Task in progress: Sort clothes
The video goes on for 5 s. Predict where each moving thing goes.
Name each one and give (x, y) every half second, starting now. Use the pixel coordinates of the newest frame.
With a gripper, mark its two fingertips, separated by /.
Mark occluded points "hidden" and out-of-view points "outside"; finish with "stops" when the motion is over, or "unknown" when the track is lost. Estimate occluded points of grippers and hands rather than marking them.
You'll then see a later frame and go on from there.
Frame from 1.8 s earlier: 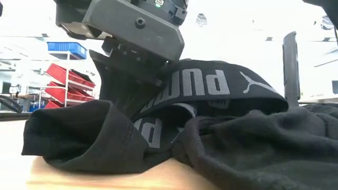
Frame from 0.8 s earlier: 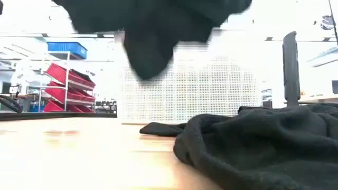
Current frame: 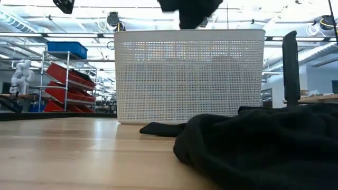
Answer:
black Puma boxer briefs: (190, 11) (178, 53) (181, 63) (189, 64) (192, 64) (192, 64) (192, 64) (192, 64) (192, 64) (192, 64) hidden
large black garment: (269, 145) (269, 145) (269, 145) (269, 145) (269, 145) (269, 145) (269, 145) (269, 145) (269, 145) (269, 145) (250, 90)
white mesh laundry basket: (189, 77) (189, 77) (190, 77) (203, 77) stops
right gripper: outside (174, 50)/(179, 50) (172, 68)/(178, 68) (174, 68)/(192, 69) (172, 54)/(190, 60) (181, 16)/(189, 30) outside outside (336, 66)/(323, 55) (324, 125)/(299, 103) outside

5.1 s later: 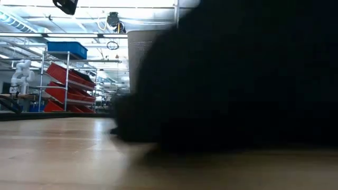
large black garment: (246, 77) (172, 77) (171, 77) (170, 77) (169, 77) (169, 79) (173, 83) (174, 83) (197, 65) (220, 63) (129, 60)

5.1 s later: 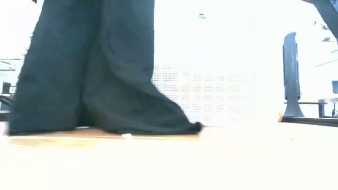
large black garment: (95, 58) (145, 55) (201, 82) (169, 96) stops

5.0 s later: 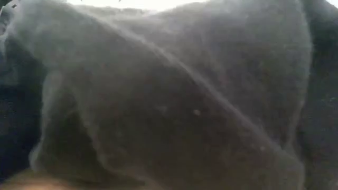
large black garment: (169, 95) (149, 104) (135, 95) (123, 85) (118, 88) (116, 90) (116, 90) (116, 90) (123, 91) (130, 93) (134, 94)
left gripper: outside (140, 100)/(124, 108) outside outside outside outside outside outside outside outside (138, 37)/(127, 48)
right gripper: outside (232, 137)/(227, 119) (205, 107)/(206, 102) (172, 82)/(181, 89) (149, 110)/(161, 112) (140, 122)/(153, 122) stops

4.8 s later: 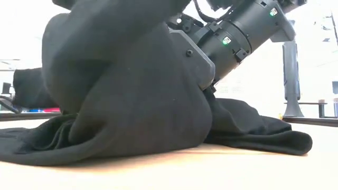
large black garment: (135, 94) (132, 95) (129, 95) (127, 96) (118, 96) (113, 95) (141, 87) (153, 47) (164, 10) (209, 20) (213, 49)
left gripper: (143, 34)/(132, 45) (131, 41)/(120, 53) (120, 48)/(107, 61) (108, 55)/(95, 69) (93, 60)/(80, 73) outside outside (79, 52)/(77, 56) (78, 59)/(76, 63) (82, 58)/(79, 60) (83, 57)/(80, 59)
right gripper: (141, 122)/(154, 122) (137, 119)/(155, 122) (133, 115)/(155, 122) (129, 111)/(156, 121) (121, 113)/(148, 124) (122, 110)/(140, 119) outside outside outside outside (200, 46)/(204, 50)

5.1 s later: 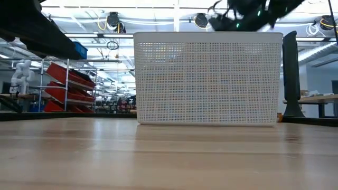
large black garment: (211, 55) (208, 54) (206, 54) (203, 53) (203, 53) (203, 53) (203, 53) (203, 53) (201, 54) stops
white mesh laundry basket: (208, 79) (204, 79) (201, 79) (199, 79) (199, 79) (199, 79) (199, 79) (198, 79) stops
left gripper: (83, 57)/(80, 59) (83, 57)/(80, 59) (83, 57)/(80, 59) (83, 56)/(80, 59) (86, 47)/(83, 51) (98, 18)/(93, 20) (98, 7)/(96, 12) (92, 13)/(94, 23) (92, 35)/(93, 43) (91, 48)/(91, 56) (89, 58)/(88, 65)
right gripper: (200, 46)/(204, 50) (196, 41)/(204, 49) (192, 35)/(203, 48) (196, 24)/(205, 42) (224, 0)/(213, 21) outside outside (293, 3)/(268, 23) (275, 17)/(255, 43) (266, 39)/(250, 62) (263, 57)/(251, 76)

